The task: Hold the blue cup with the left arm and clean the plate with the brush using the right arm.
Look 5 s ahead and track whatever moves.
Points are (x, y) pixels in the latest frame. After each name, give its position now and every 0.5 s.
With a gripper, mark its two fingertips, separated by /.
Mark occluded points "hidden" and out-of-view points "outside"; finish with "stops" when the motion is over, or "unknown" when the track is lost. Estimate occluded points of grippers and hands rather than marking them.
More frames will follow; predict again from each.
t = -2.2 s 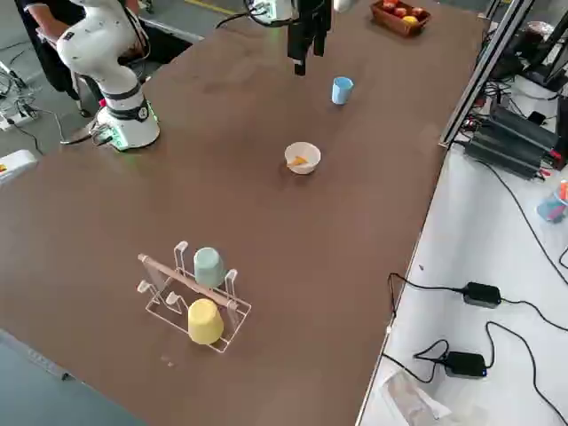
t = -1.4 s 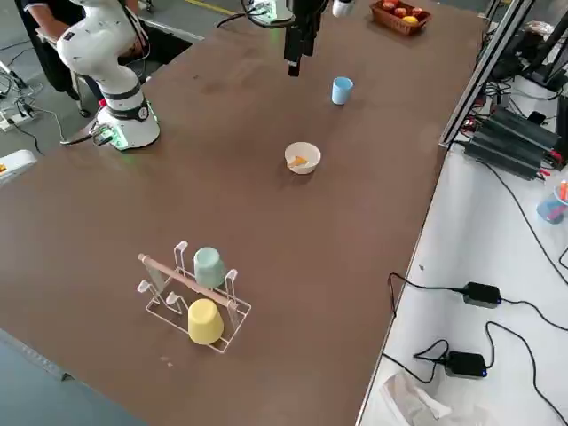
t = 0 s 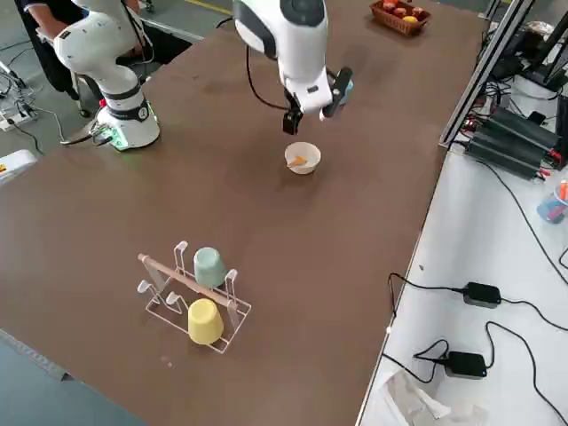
robot's left gripper: outside/(406, 4) (376, 23)/(391, 36) (361, 49)/(377, 60) (349, 60)/(366, 71) (348, 70)/(365, 79) (345, 75)/(363, 84) (339, 80)/(357, 89) (336, 81)/(354, 90) stops
robot's right gripper: (293, 132)/(306, 103) (291, 154)/(302, 126) (283, 173)/(296, 147) (283, 176)/(293, 151) (284, 175)/(291, 149) (286, 176)/(293, 150) (287, 172)/(293, 150) (288, 167)/(292, 154) (288, 168)/(291, 156) stops

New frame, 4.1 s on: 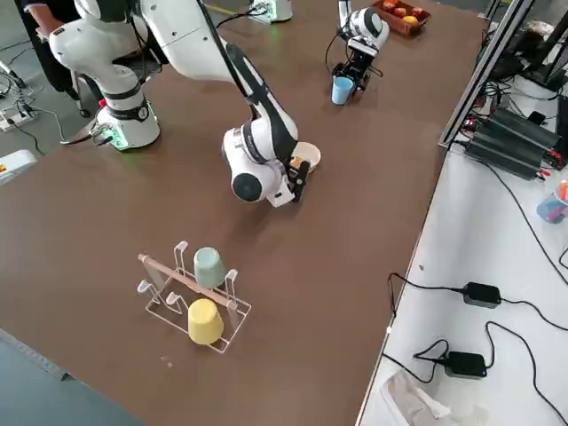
orange-handled brush: (299, 162) (299, 162) (299, 162) (299, 162) (301, 159) (303, 157) (305, 155) (316, 136) (328, 113) (342, 85) (346, 76)
robot's right gripper: (288, 169)/(291, 157) (288, 170)/(291, 158) (289, 169)/(291, 160) (290, 170)/(293, 160) (291, 168)/(293, 161) (293, 165)/(294, 164) (300, 154)/(300, 153) (313, 139)/(313, 138) (332, 107)/(331, 106) (346, 70)/(346, 70) (352, 53)/(351, 53)

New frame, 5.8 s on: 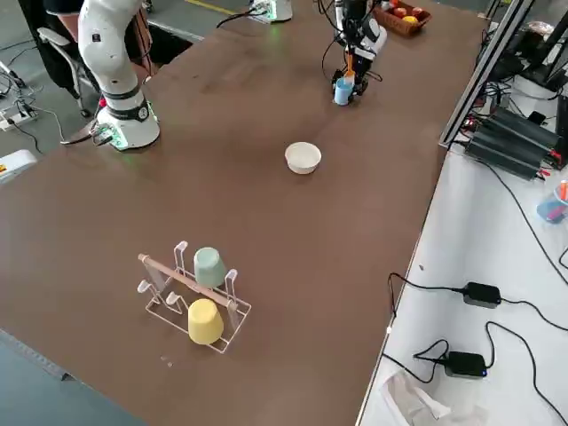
robot's right gripper: (351, 53)/(351, 53) (349, 53)/(348, 52) (348, 55)/(348, 55) (346, 62)/(345, 61) (346, 64)/(346, 64) (349, 63)/(349, 62) (354, 67)/(354, 66) (352, 67)/(352, 66) (346, 61)/(346, 61) stops

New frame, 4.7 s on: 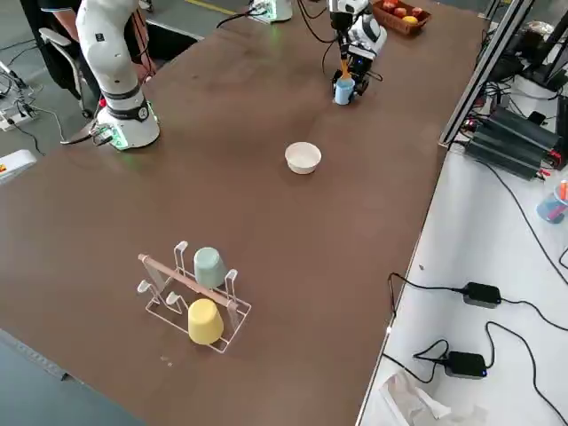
orange-handled brush: (345, 73) (346, 75) (346, 77) (347, 78) (346, 77) (346, 77) (343, 82) (339, 95) hidden hidden hidden
robot's right gripper: (344, 59)/(344, 58) (342, 69)/(342, 68) (341, 67)/(341, 67) (346, 68)/(346, 67) (346, 66)/(346, 66) (349, 60)/(349, 60) (345, 61)/(346, 60) (339, 82)/(340, 82) (320, 106)/(320, 105) (299, 129)/(300, 128) (295, 137)/(295, 136)

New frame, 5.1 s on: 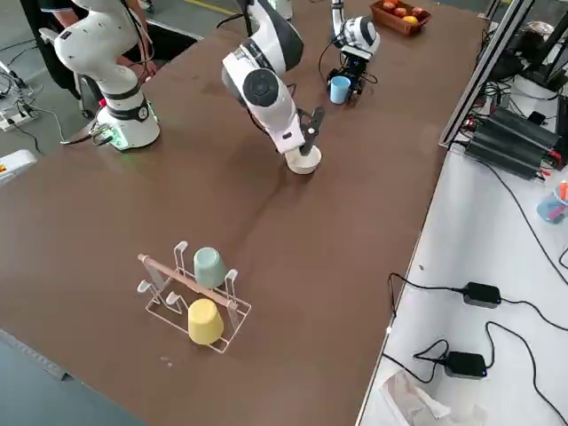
robot's left gripper: (331, 88)/(350, 95) (331, 88)/(350, 95) (332, 86)/(351, 94) (334, 84)/(353, 91) (335, 81)/(354, 88) (341, 76)/(359, 82) (350, 64)/(369, 69) (372, 40)/(391, 45) (392, 17)/(411, 22) outside outside
robot's right gripper: (295, 139)/(295, 138) (294, 150)/(295, 149) (298, 146)/(298, 145) (295, 151)/(298, 145) (294, 154)/(299, 144) (289, 162)/(295, 149) (286, 170)/(290, 156) (294, 177)/(296, 151) (308, 170)/(310, 144) (296, 109)/(311, 87) (266, 61)/(289, 43)

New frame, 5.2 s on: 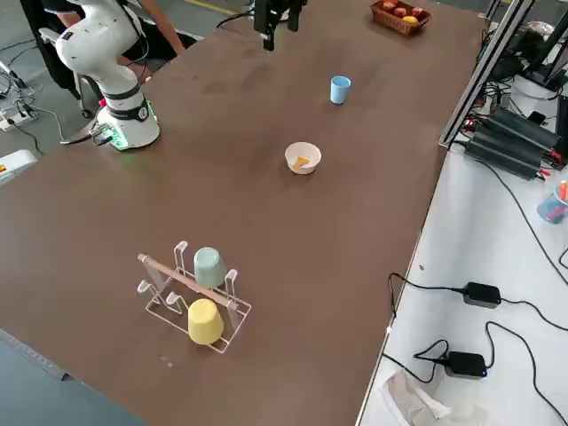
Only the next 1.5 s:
robot's right gripper: (269, 50)/(292, 32) (274, 57)/(296, 40) (275, 63)/(297, 46) (274, 63)/(296, 47)

